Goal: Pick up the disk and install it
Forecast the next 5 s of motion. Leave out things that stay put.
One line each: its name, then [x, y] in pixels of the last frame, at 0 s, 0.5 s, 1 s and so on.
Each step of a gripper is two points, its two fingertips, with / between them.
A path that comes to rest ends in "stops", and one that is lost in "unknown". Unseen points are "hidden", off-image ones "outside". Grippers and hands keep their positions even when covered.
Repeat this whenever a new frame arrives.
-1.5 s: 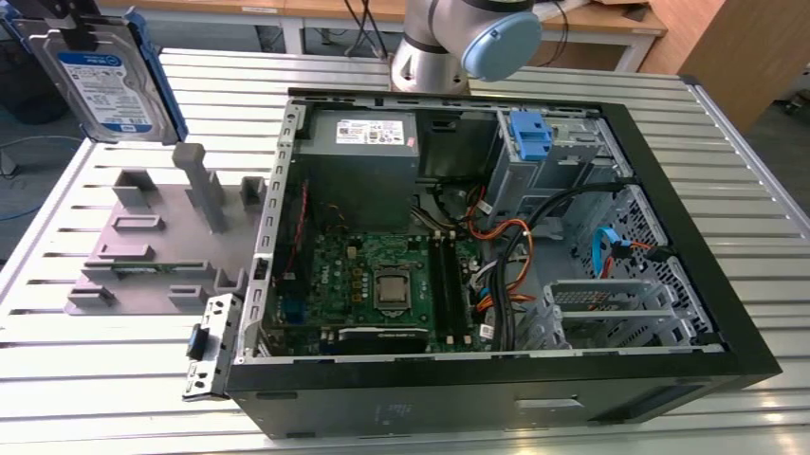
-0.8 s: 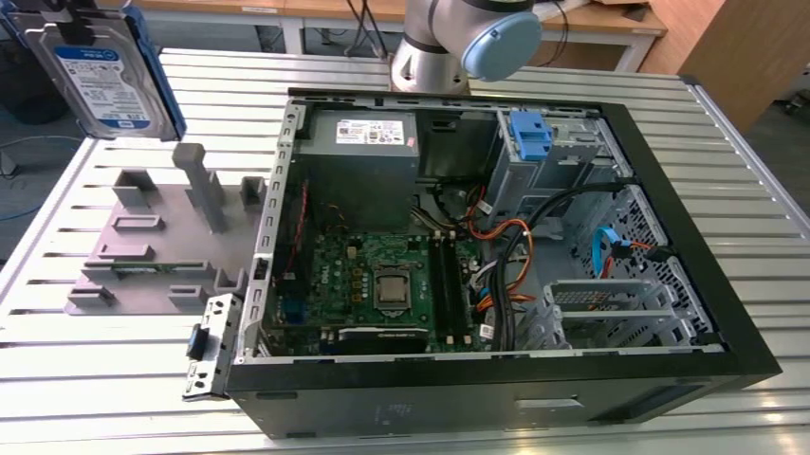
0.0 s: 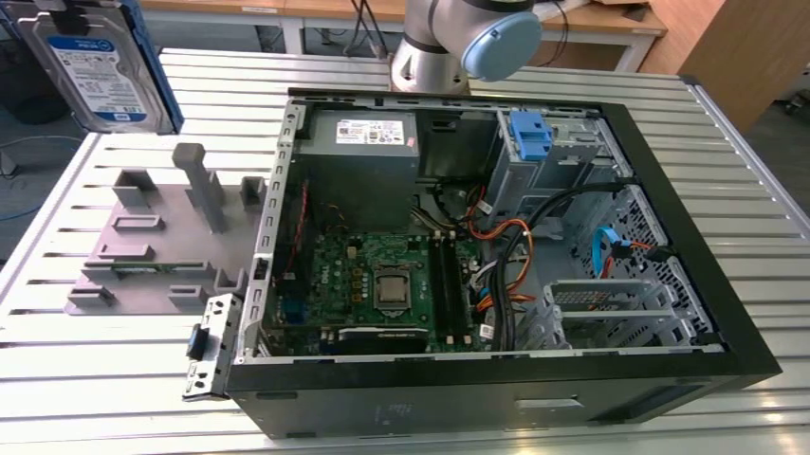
hard disk in blue caddy: [99, 68] [97, 65] [95, 62] [94, 59] [92, 56] [90, 54] [89, 52] [88, 50] [87, 49] stops
robot gripper: [72, 32]/[77, 23] [70, 28]/[75, 19] [67, 24]/[73, 15] [65, 20]/[70, 12] [63, 16]/[68, 8] [61, 13]/[66, 6] [60, 11]/[65, 4] [59, 10]/[64, 2] [58, 9]/[63, 1] outside outside

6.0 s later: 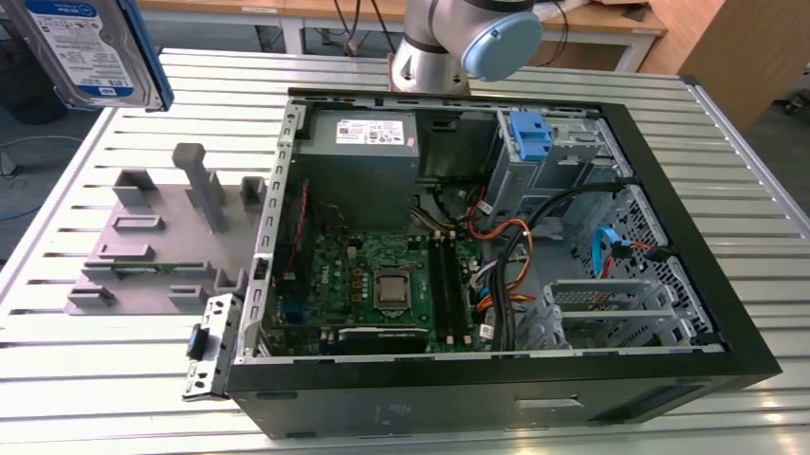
hard disk in blue caddy: [82, 39] [81, 36] [80, 34] [79, 31] [78, 30] [78, 30] [77, 29] [75, 24] [72, 18] [70, 14] [68, 11]

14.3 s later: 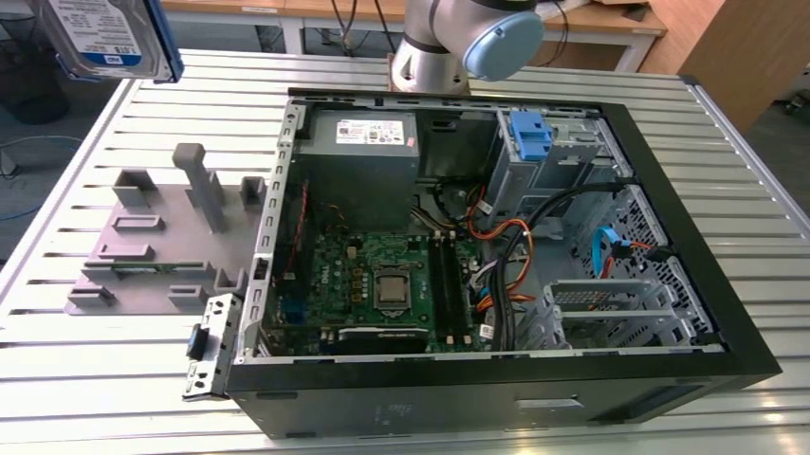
hard disk in blue caddy: [90, 4] [92, 4] [94, 4] [96, 4] [103, 4] [110, 5] [116, 5] [123, 5] stops

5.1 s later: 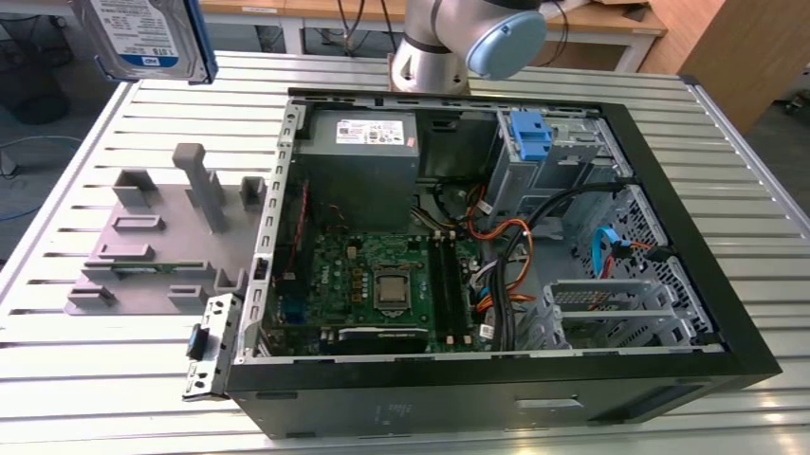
hard disk in blue caddy: [128, 5] [130, 5] [132, 5] [134, 5] [138, 5] [144, 6] [151, 6] [157, 6] [164, 6] stops

